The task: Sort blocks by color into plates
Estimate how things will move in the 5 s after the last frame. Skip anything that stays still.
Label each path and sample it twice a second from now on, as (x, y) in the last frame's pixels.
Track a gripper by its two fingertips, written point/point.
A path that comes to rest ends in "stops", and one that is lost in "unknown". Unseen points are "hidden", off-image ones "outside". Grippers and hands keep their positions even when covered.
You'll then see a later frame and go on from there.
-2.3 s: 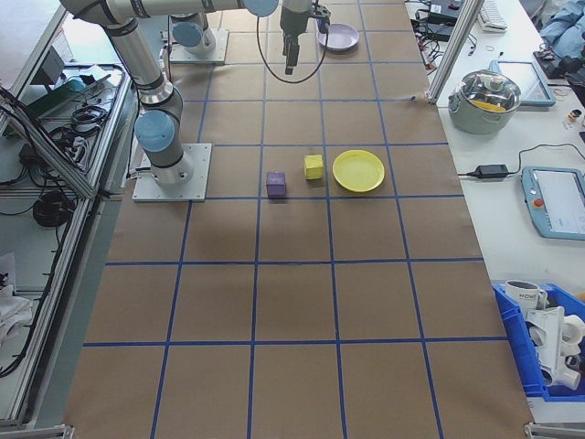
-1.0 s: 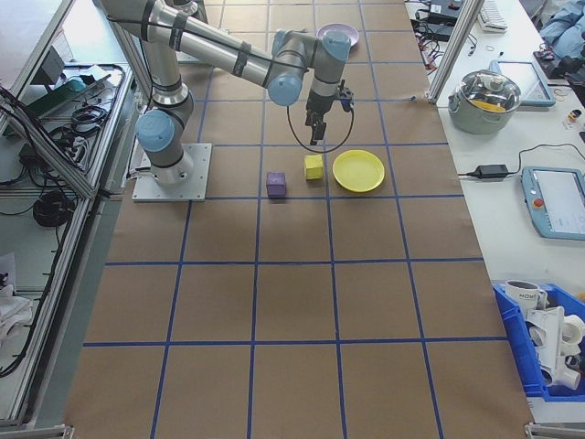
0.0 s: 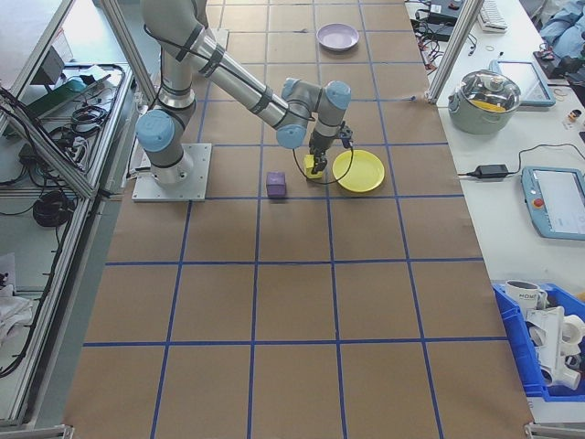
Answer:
yellow block: (314, 166) (335, 167) (356, 167) (366, 167) stops
purple block: (276, 185) (276, 185) (276, 185) (276, 185) (276, 185) (276, 185) (277, 179) (281, 161) (284, 143) (290, 117) (296, 92)
robot's right gripper: (311, 164)/(313, 172) (339, 145)/(342, 154) (354, 145)/(364, 162) (353, 144)/(363, 160) (315, 154)/(323, 174) (287, 165)/(290, 184) (274, 179)/(274, 185) (275, 171)/(275, 177) (287, 127)/(285, 132) (297, 83)/(296, 90) (300, 64)/(299, 81)

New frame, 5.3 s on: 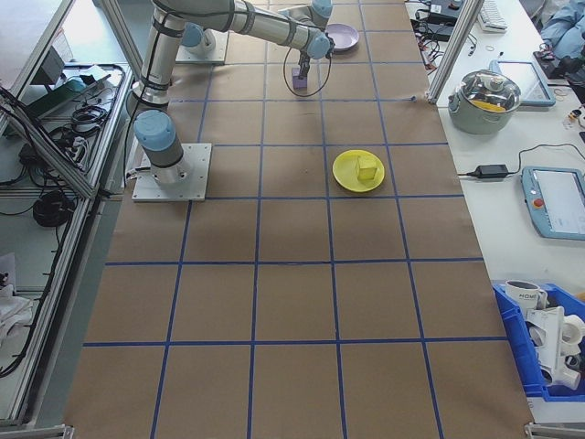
purple block: (300, 78) (300, 78) (300, 78) (300, 78) (300, 78) (300, 78) (300, 78) (305, 62) (313, 36) (325, 27) (338, 26)
robot's left gripper: outside outside/(313, 1) (309, 18)/(309, 30) (305, 45)/(303, 56) (301, 60)/(300, 71) (301, 68)/(300, 79) (302, 80)/(302, 80) (304, 74)/(304, 74) (312, 39)/(312, 39) (332, 20)/(332, 20) (341, 15)/(341, 27)
robot's right gripper: (302, 64)/(301, 80) (316, 64)/(313, 81) (313, 74)/(309, 89) (309, 62)/(306, 79) (305, 59)/(302, 76) (297, 61)/(295, 78) stops

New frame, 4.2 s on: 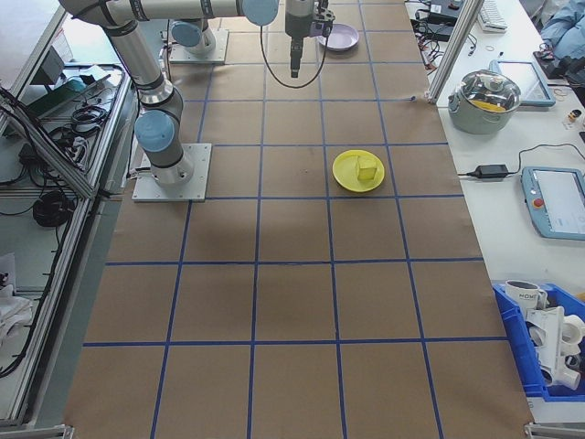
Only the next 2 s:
purple block: (315, 27) (330, 26) (338, 28) (341, 32) (343, 36)
robot's left gripper: (319, 28)/(319, 28) (336, 21)/(336, 21) (341, 16)/(342, 28) (338, 8)/(340, 20) outside

